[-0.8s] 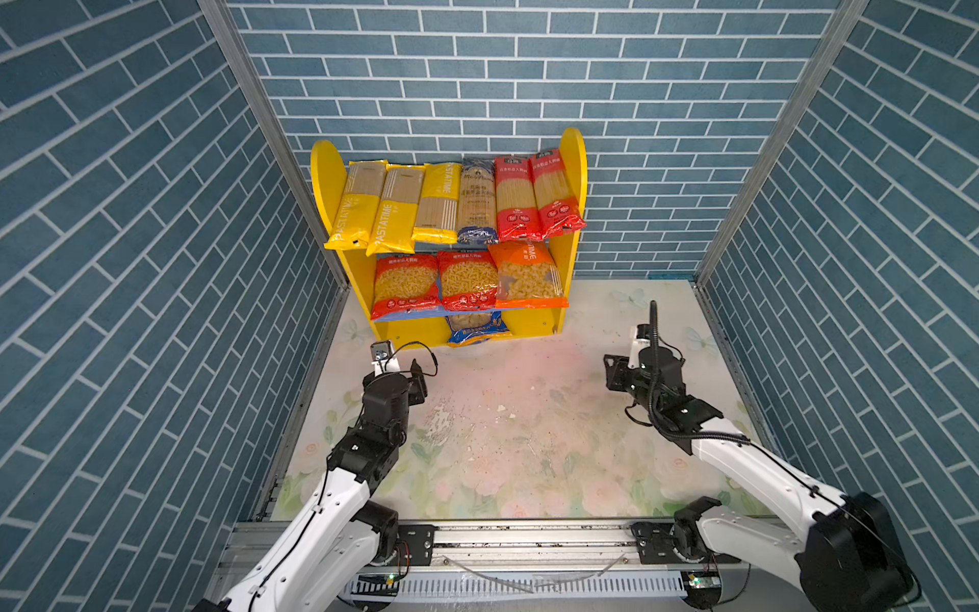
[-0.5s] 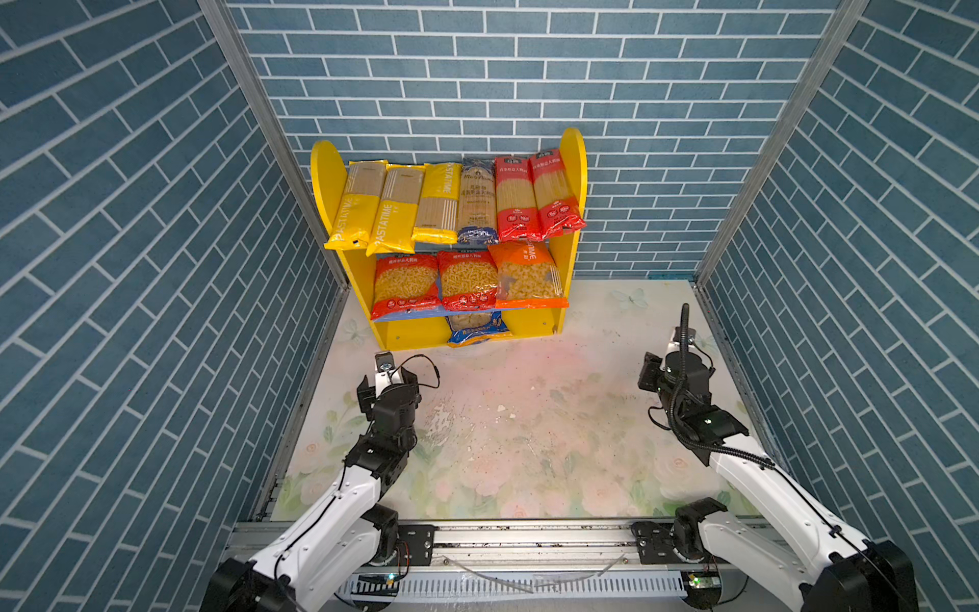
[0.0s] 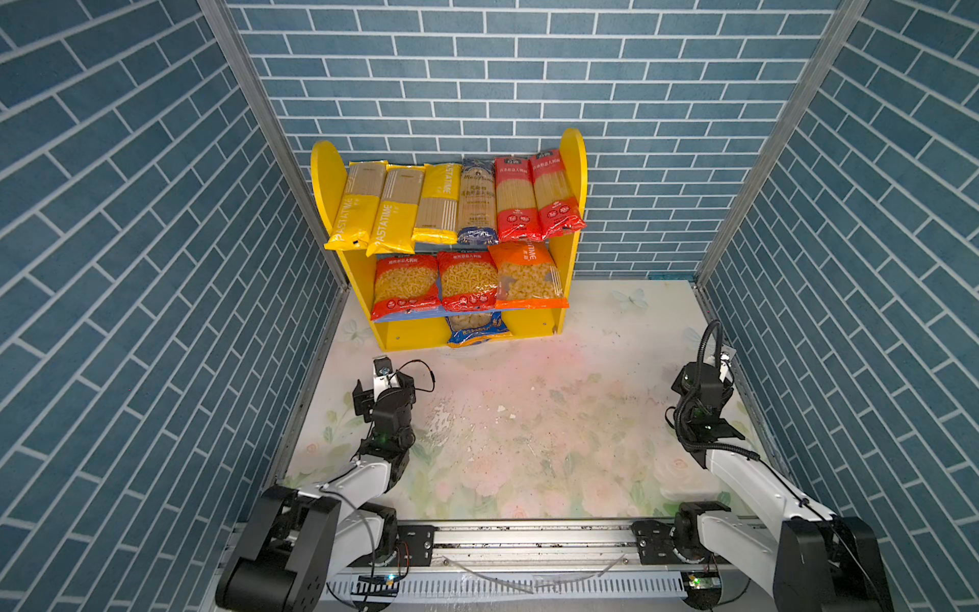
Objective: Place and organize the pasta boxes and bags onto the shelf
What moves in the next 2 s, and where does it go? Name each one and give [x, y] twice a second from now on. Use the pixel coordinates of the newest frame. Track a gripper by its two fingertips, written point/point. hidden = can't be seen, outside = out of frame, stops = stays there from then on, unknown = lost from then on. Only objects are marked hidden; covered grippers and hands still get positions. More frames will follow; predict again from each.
robot's left gripper: [361, 381]/[396, 372] [360, 371]/[398, 362] [370, 363]/[408, 357] stops
robot's right gripper: [699, 364]/[718, 374] [696, 365]/[716, 375] [670, 368]/[692, 373] [660, 362]/[698, 371] [661, 363]/[699, 372]

